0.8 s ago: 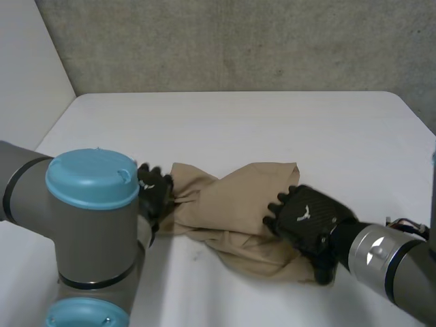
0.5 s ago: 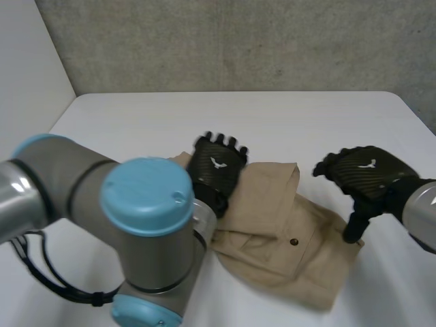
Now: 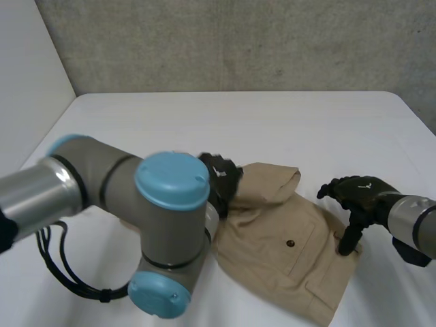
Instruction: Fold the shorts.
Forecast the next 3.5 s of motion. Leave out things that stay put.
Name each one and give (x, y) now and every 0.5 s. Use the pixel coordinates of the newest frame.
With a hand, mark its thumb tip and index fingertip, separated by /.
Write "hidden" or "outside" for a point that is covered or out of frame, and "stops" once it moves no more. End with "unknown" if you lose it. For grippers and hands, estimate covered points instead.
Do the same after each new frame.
khaki shorts: (256, 233) (249, 223) (229, 192) (221, 193) (223, 202) (223, 202) (222, 195) (226, 180)
left black-gloved robot hand: (230, 199)/(240, 173) (178, 168)/(185, 140) (161, 179)/(158, 134) (132, 211)/(128, 159) (164, 250)/(159, 183) (157, 266)/(145, 210) (149, 249)/(146, 222) (122, 174)/(131, 146)
right black-gloved robot hand: (344, 251)/(320, 196) (305, 233)/(296, 205) (284, 202)/(268, 175) (267, 242)/(239, 206) (285, 238)/(266, 166) (294, 277)/(274, 208) (286, 249)/(278, 226) (318, 163)/(305, 138)

